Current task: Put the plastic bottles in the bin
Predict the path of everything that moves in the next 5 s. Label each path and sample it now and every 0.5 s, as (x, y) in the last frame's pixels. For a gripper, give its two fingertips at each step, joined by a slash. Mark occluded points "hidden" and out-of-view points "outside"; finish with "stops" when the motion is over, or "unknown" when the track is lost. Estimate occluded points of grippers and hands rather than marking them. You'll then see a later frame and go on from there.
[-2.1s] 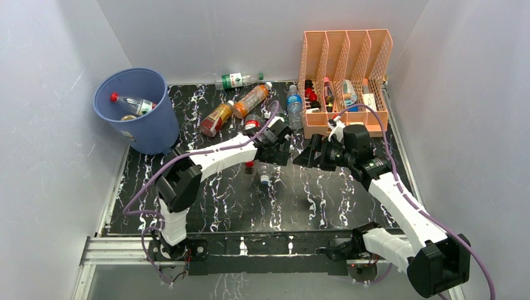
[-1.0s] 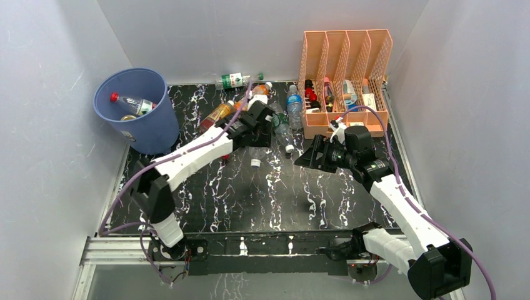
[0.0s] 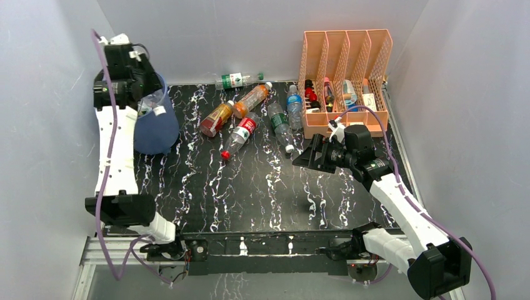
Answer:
clear bottle with white cap: (147, 96) (134, 94) (133, 85) (136, 86) (142, 98) (146, 106) hidden (146, 106) stops
left gripper: (140, 96)/(161, 86) (124, 93)/(141, 82) (122, 85)/(139, 74) (123, 82)/(142, 69) (117, 82)/(144, 65) (133, 88)/(162, 73) (182, 106)/(211, 98) (203, 124)/(229, 122) (210, 133)/(236, 131) (211, 133)/(236, 131) (215, 134)/(240, 131)
right gripper: (292, 163)/(298, 157) (291, 163)/(297, 157) (290, 163)/(296, 157) (290, 163)/(296, 157) (291, 163)/(297, 157) (291, 161)/(297, 155) (287, 156)/(292, 150) (286, 152)/(290, 146) (285, 152)/(288, 145) stops

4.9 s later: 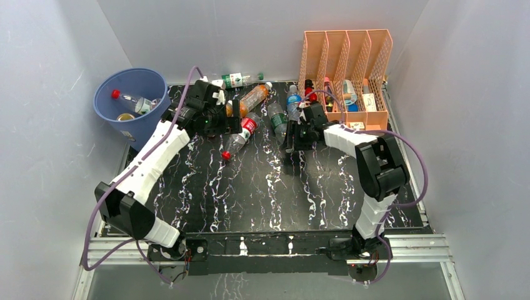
red-label bottle with red cap: (242, 136) (242, 136) (242, 136) (228, 122) (199, 93) (171, 64) (131, 49) (121, 73) (123, 100) stops
left gripper: (214, 134)/(239, 131) (224, 134)/(247, 136) (231, 136)/(249, 141) (222, 127)/(238, 131) (194, 106)/(212, 106) (167, 86)/(186, 82) (130, 75)/(149, 66) (128, 77)/(152, 65) (139, 77)/(169, 63) (190, 90)/(219, 86) (205, 107)/(228, 109)
right gripper: (284, 151)/(287, 143) (294, 142)/(297, 135) (297, 147)/(301, 139) (297, 149)/(302, 142) (297, 151)/(303, 144) (297, 152)/(303, 145) (297, 154)/(303, 147) stops

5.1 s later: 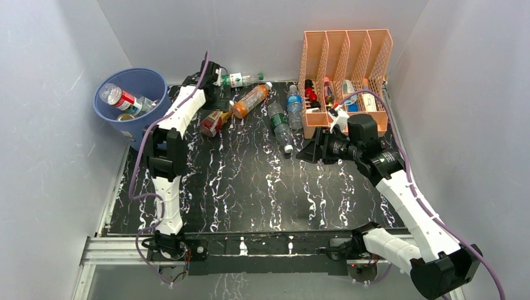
amber tea bottle: (216, 119) (216, 115) (212, 102) (197, 80) (122, 63) (139, 81) (150, 93) hidden (150, 93) stops
left gripper: (207, 109)/(229, 111) (208, 119)/(226, 120) (203, 111)/(222, 112) (189, 91)/(209, 90) (123, 79)/(143, 67) (125, 87)/(149, 75) (144, 88)/(173, 78) (191, 95)/(221, 90) (233, 119)/(260, 120) (244, 135)/(272, 137) (257, 147)/(284, 150)

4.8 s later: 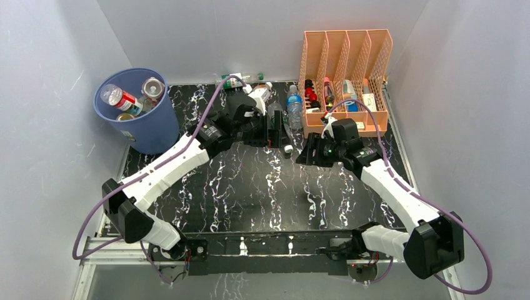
green-label bottle with white cap: (281, 127) hidden (281, 127) (281, 127) (281, 127) (274, 122) (256, 109) (239, 97) (162, 86) (128, 86) (127, 89)
left gripper: (250, 144)/(278, 147) (268, 152)/(294, 155) (251, 156)/(281, 156) (245, 153)/(273, 151) (262, 144)/(283, 143) (265, 132)/(282, 130) (248, 113)/(265, 111) (230, 95)/(248, 92) (152, 87)/(173, 81) (119, 89)/(140, 80) (117, 89)/(139, 79)
right gripper: (295, 162)/(300, 155) (297, 161)/(302, 154) (296, 154)/(302, 147) (301, 147)/(307, 140) (316, 146)/(321, 139) (325, 147)/(329, 139) (324, 149)/(328, 142) (322, 151)/(328, 145) (317, 159)/(323, 153) (312, 165)/(318, 158) (310, 166)/(316, 160)

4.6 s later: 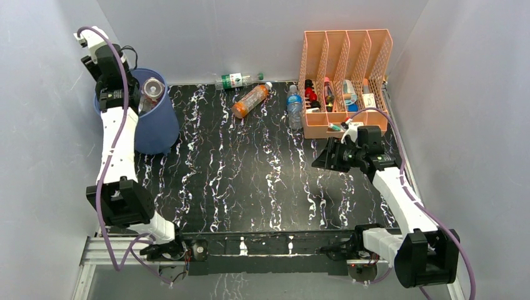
orange drink bottle: (252, 100) (252, 100) (252, 100) (252, 100) (252, 100) (252, 100) (252, 100) (252, 100) (257, 106) (268, 119) (273, 129)
left gripper: (117, 89)/(137, 81) (116, 89)/(140, 78) (116, 89)/(142, 74) (128, 88)/(155, 73) (172, 87)/(197, 77) (216, 86)/(238, 81) (232, 87)/(252, 83) (231, 88)/(250, 84) (234, 84)/(253, 80) (239, 79)/(260, 74) (231, 75)/(252, 71)
right gripper: (311, 166)/(317, 159) (310, 167)/(315, 160) (308, 168)/(314, 162) (307, 169)/(312, 163) (306, 171)/(311, 165) (305, 173)/(310, 167) (302, 177)/(307, 171) (300, 177)/(305, 172) (299, 179)/(304, 173) stops

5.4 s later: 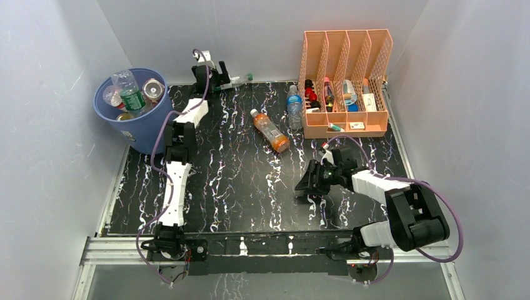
green-and-white-label bottle with green cap: (227, 84) (237, 98) (253, 125) (254, 160) (241, 176) (238, 180) (236, 182) (232, 179) (226, 173) (221, 167) (220, 165)
orange drink bottle: (271, 131) (274, 129) (287, 140) (310, 159) (329, 171) (331, 174) stops
left gripper: (210, 87)/(229, 82) (232, 122)/(251, 122) (225, 123)/(243, 122) (221, 119)/(239, 118) (217, 127)/(237, 124) (215, 143)/(236, 139) (215, 157)/(236, 154) (215, 168)/(237, 166) (219, 173)/(240, 173) (225, 167)/(243, 169) (224, 165)/(241, 169)
right gripper: (295, 189)/(300, 182) (294, 187)/(299, 181) (294, 187)/(299, 181) (293, 186)/(298, 180) (288, 190)/(293, 183) (275, 207)/(279, 199) (263, 208)/(267, 199) (258, 187)/(263, 178) (273, 174)/(271, 165) (292, 180)/(287, 170) (299, 177)/(295, 167)

